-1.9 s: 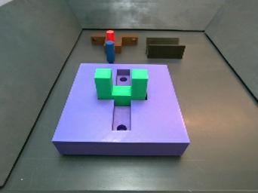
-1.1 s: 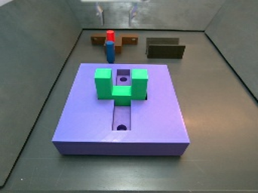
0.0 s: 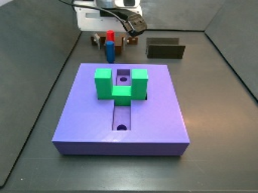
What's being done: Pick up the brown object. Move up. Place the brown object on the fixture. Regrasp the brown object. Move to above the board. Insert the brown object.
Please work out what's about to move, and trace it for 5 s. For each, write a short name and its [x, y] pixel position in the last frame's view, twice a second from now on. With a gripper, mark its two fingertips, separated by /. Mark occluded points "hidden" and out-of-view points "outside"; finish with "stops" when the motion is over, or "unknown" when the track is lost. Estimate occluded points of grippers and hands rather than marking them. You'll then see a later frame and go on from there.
brown T-shaped block: [114, 42] [114, 42] [114, 42] [112, 41] [113, 41] [113, 36] [112, 30] [116, 26] [129, 19] [140, 13] [149, 17]
gripper: [123, 49]/[100, 48] [123, 50]/[101, 49] [123, 50]/[100, 49] [116, 49]/[106, 49] [117, 49]/[107, 49] [117, 49]/[107, 48] [115, 42]/[105, 41] [120, 33]/[109, 32] [133, 22]/[122, 22] [144, 14]/[132, 13] [156, 12]/[143, 13]

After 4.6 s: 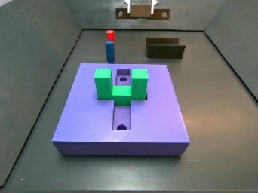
brown T-shaped block: [142, 12] [151, 18] [159, 23] [166, 30] [169, 36] [169, 40] [168, 41] stops
gripper: [146, 13]/[134, 13] [158, 12]/[145, 13] [169, 16]/[156, 17] [175, 25]/[163, 26] [181, 31]/[169, 32] [178, 35]/[167, 36] [185, 37]/[159, 38] [188, 30]/[161, 31] stops

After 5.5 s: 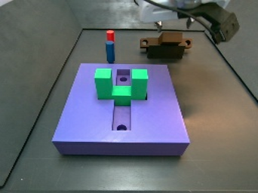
brown T-shaped block: [167, 41] [167, 41] [168, 41] [169, 41] [169, 41] [169, 41] [170, 41] [171, 40] [172, 39] [173, 39] [178, 17]
gripper: [187, 26]/[160, 29] [187, 31]/[160, 34] [187, 33]/[161, 36] [188, 35]/[163, 40] [187, 37]/[161, 41] [186, 39]/[160, 41] [186, 39]/[160, 41] [180, 39]/[168, 40] [181, 37]/[169, 38] [182, 39]/[170, 39] [183, 29]/[171, 29]

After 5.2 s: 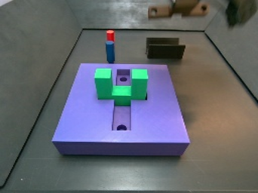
brown T-shaped block: [180, 7] hidden hidden hidden hidden hidden hidden hidden [126, 42] [122, 49] [118, 57]
gripper: [190, 4]/[176, 5] outside outside outside outside outside outside outside [129, 17]/[122, 10] [126, 16]/[125, 10] [114, 31]/[117, 22]

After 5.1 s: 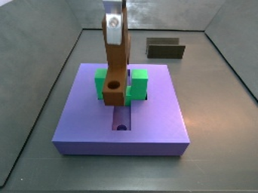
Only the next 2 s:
brown T-shaped block: [117, 58] [118, 66] [119, 73] [118, 81] [120, 87]
gripper: [115, 36]/[117, 27] [119, 46]/[121, 37] [117, 54]/[119, 44] [117, 62]/[118, 52] [118, 70]/[119, 59]

